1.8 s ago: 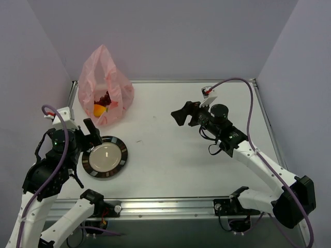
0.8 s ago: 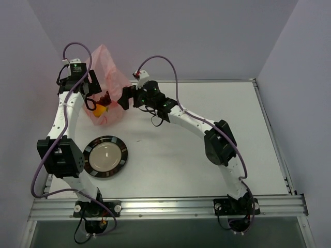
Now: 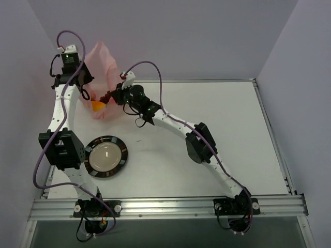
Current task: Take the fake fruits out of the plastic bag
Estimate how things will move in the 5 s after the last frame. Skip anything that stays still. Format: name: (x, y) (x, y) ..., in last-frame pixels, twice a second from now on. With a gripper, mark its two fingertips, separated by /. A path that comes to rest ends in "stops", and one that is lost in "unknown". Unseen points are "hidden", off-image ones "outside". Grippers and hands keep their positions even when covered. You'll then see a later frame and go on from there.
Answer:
pink plastic bag: (100, 84) (108, 101) (108, 105) (112, 112) (112, 108) (112, 108) (115, 114) (115, 111) stops
yellow-orange mango: (98, 105) (102, 127) (100, 125) hidden hidden hidden hidden hidden hidden hidden hidden
robot's left gripper: (90, 75)/(90, 75) (77, 57)/(77, 57) (77, 65)/(77, 65) (84, 99)/(84, 99) (83, 96)/(83, 96) (78, 89)/(78, 89) (88, 83)/(88, 83) (75, 96)/(90, 84) (96, 117)/(108, 108) (108, 111)/(108, 111) (102, 111)/(110, 105)
robot's right gripper: (109, 93)/(109, 93) (112, 80)/(112, 80) (131, 91)/(131, 91) (136, 123)/(136, 123) (126, 102)/(126, 102) (138, 108)/(138, 108) (137, 130)/(137, 130) (138, 127)/(138, 127) (140, 127)/(140, 127) (140, 126)/(141, 126) (142, 121)/(142, 121)

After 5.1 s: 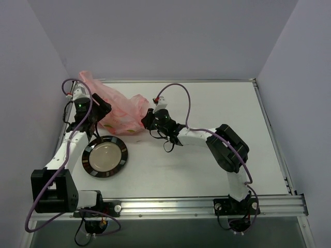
pink plastic bag: (116, 109) (116, 110) (115, 116) (116, 117) (120, 113) (121, 113) (119, 110) (119, 110) (120, 113) (119, 116) (118, 115)
dark red grape bunch: hidden (124, 115) (122, 122) (122, 123) (120, 117) (121, 116) (122, 115) (122, 115) (122, 115) stops
robot's left gripper: (103, 110)/(110, 104) (110, 107)/(110, 107) (107, 120)/(107, 120) (106, 124)/(106, 124) (104, 134)/(104, 134) (103, 129)/(111, 122) (108, 123)/(113, 120) (113, 112)/(119, 107) (106, 125)/(117, 116) (102, 122)/(113, 111) (107, 118)/(119, 108)
robot's right gripper: (142, 121)/(142, 121) (142, 124)/(147, 123) (135, 106)/(147, 101) (121, 118)/(127, 113) (137, 95)/(137, 95) (139, 104)/(140, 103) (137, 98)/(140, 97) (136, 105)/(138, 104) (136, 108)/(138, 107) (133, 113)/(135, 113) (132, 114)/(134, 113)

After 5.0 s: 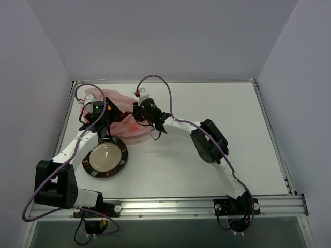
dark red grape bunch: (121, 117) (122, 116) (123, 115) (123, 112) (122, 109) (121, 109) (107, 127) (96, 151) (99, 153) stops
robot's left gripper: (108, 118)/(118, 108) (119, 117)/(126, 112) (123, 117)/(130, 113) (125, 110)/(125, 110) (120, 99)/(120, 99) (117, 99)/(117, 99) (100, 121)/(100, 121) (89, 146)/(92, 144) (93, 139)/(98, 136) (116, 104)/(116, 104) (105, 128)/(107, 127)
robot's right gripper: (132, 114)/(134, 113) (134, 116)/(136, 115) (134, 115)/(136, 114) (136, 117)/(138, 116) (136, 115)/(138, 114) (136, 109)/(138, 108) (137, 108)/(138, 108) (137, 109)/(139, 108) (138, 111)/(140, 110) (138, 113)/(140, 112) (140, 122)/(141, 121)

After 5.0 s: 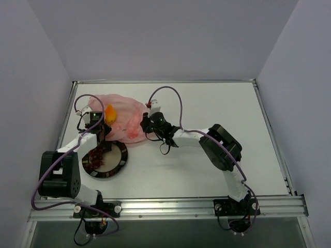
pink plastic bag: (118, 118) (116, 117) (114, 117) (115, 116) (114, 116) (112, 115) (113, 112) (112, 111) (113, 111) (114, 111) (120, 115)
yellow-orange mango: (110, 114) (110, 114) (112, 115) (114, 113) (114, 112) hidden (112, 99) (108, 134) (111, 152) (112, 155) (112, 155)
robot's left gripper: (105, 129)/(107, 127) (108, 117)/(114, 111) (109, 109)/(118, 103) (108, 113)/(120, 108) (107, 114)/(117, 110) (109, 112)/(117, 108) (111, 107)/(119, 102) (108, 146)/(116, 141) (104, 161)/(119, 151) (108, 124)/(119, 117) (107, 113)/(113, 109)
robot's right gripper: (140, 123)/(142, 123) (141, 129)/(142, 128) (140, 127)/(141, 127) (137, 123)/(138, 123) (136, 123)/(137, 123) (136, 123)/(137, 122) (139, 116)/(140, 116) (141, 115)/(142, 115) (137, 118)/(151, 115) (123, 107)/(138, 103) (146, 120)/(146, 120)

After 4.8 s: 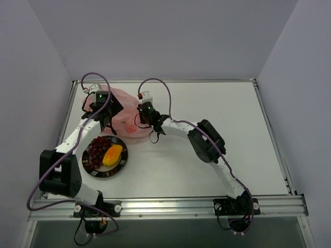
pink plastic bag: (117, 113) (124, 118) (122, 118) (121, 117) (120, 116) (118, 117) (115, 115) (116, 114) (123, 114) (129, 117) (131, 118)
pink peach: hidden hidden hidden hidden hidden hidden hidden hidden (114, 112) (122, 116) (129, 113)
robot's left gripper: (112, 111)/(120, 104) (102, 122)/(105, 119) (117, 115)/(120, 113) (116, 108)/(126, 103) (106, 114)/(119, 106) (99, 117)/(112, 109) (95, 115)/(107, 107) (99, 112)/(108, 105) (110, 109)/(118, 103) (120, 118)/(129, 110) (116, 117)/(130, 108)
robot's right gripper: (140, 116)/(141, 115) (147, 115)/(147, 115) (147, 120)/(147, 120) (147, 119)/(147, 119) (146, 119)/(146, 119) (145, 119)/(145, 119) (145, 119)/(145, 119) (145, 118)/(145, 118) (141, 110)/(141, 110) (146, 109)/(146, 109) (149, 114)/(149, 114)

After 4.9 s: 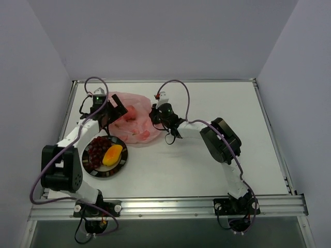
pink plastic bag: (131, 118) (130, 118) (130, 118) (130, 116) (128, 114) (127, 114) (127, 114) (127, 114) (126, 113) (119, 106) (113, 100)
pink peach: (129, 113) (131, 113) (131, 113) (131, 112) (128, 114) (115, 137) (106, 163) (105, 166) stops
robot's left gripper: (116, 119)/(129, 110) (130, 112)/(137, 110) (123, 108)/(138, 105) (129, 111)/(139, 109) (129, 110)/(139, 107) (109, 140)/(121, 135) (101, 167)/(113, 158) (100, 171)/(111, 163) (97, 168)/(112, 157) (86, 133)/(104, 124) (81, 119)/(102, 113)
robot's right gripper: (149, 115)/(149, 115) (149, 114)/(149, 114) (149, 114)/(149, 114) (148, 112)/(148, 112) (147, 110)/(147, 110) (147, 110)/(147, 110) (147, 110)/(147, 110) (146, 110)/(146, 110) (146, 110)/(146, 110) (136, 99)/(136, 99) (130, 90)/(145, 87)

